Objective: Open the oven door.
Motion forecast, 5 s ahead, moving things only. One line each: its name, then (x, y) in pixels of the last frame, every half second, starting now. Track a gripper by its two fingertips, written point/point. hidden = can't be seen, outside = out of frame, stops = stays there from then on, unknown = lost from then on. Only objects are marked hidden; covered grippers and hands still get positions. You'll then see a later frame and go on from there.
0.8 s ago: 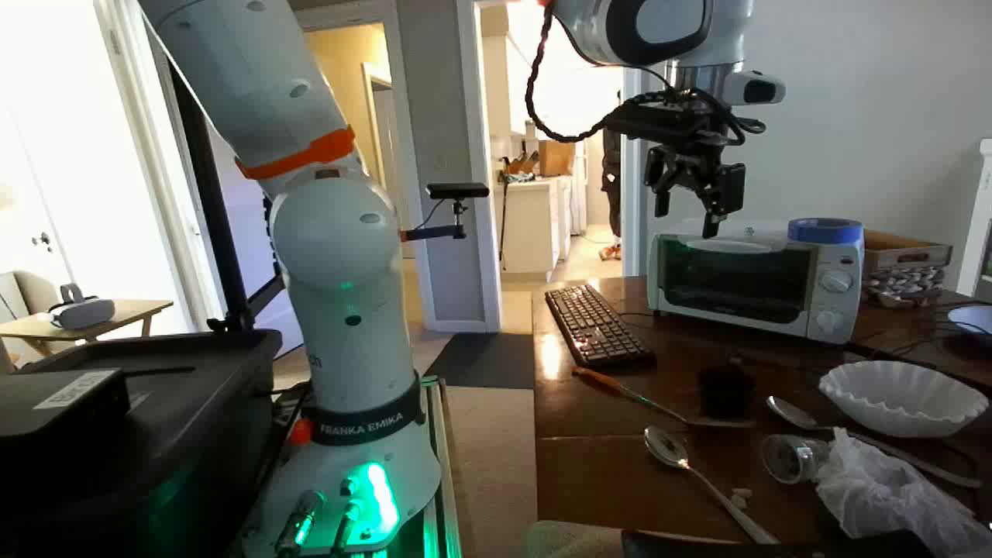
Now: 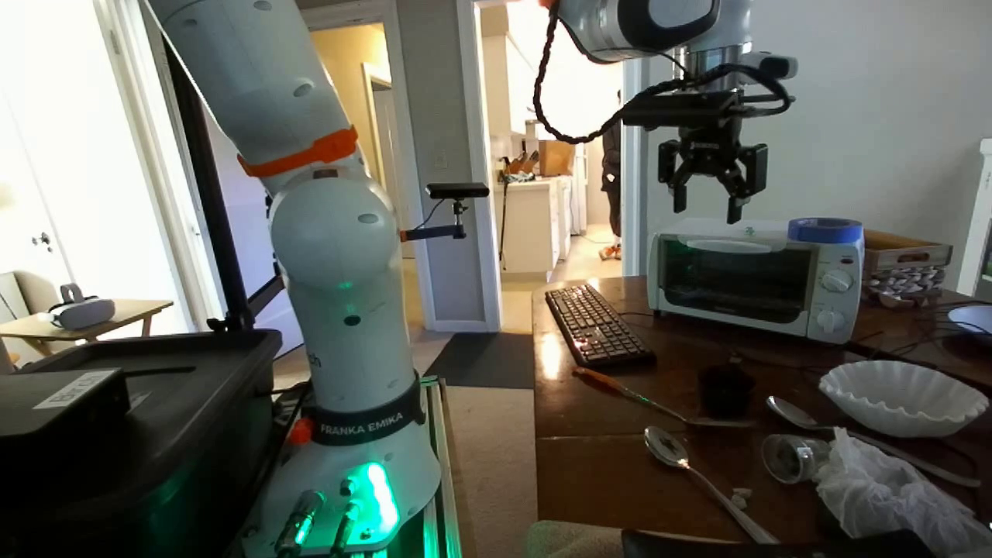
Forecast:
gripper: (734, 222)/(683, 212) (782, 192)/(759, 195) (752, 199)/(752, 199) (751, 200)/(750, 200) (714, 208)/(714, 208) (715, 221)/(714, 221) (721, 229)/(721, 229) (727, 228)/(727, 228) (723, 230)/(722, 230) (724, 236)/(724, 236) (724, 238)/(723, 238)

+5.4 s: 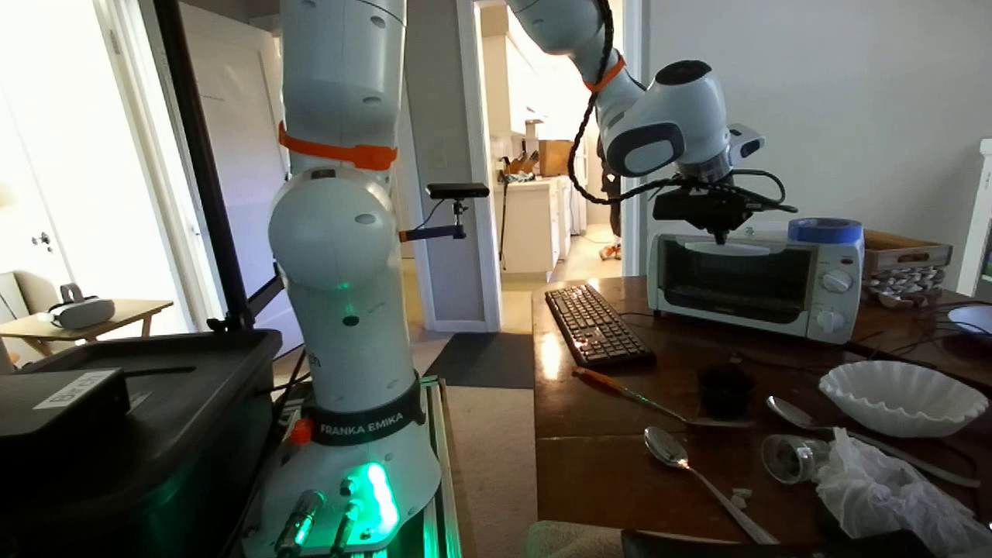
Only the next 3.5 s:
glass toaster oven door: (732, 282) (729, 285) (724, 300) (720, 315) (718, 327) stops
gripper: (722, 241)/(722, 241) (715, 255)/(714, 255) (693, 288)/(692, 288) (658, 313)/(657, 313) (653, 298)/(653, 298) (646, 284)/(645, 284) (670, 295)/(664, 291) (699, 273)/(673, 255)

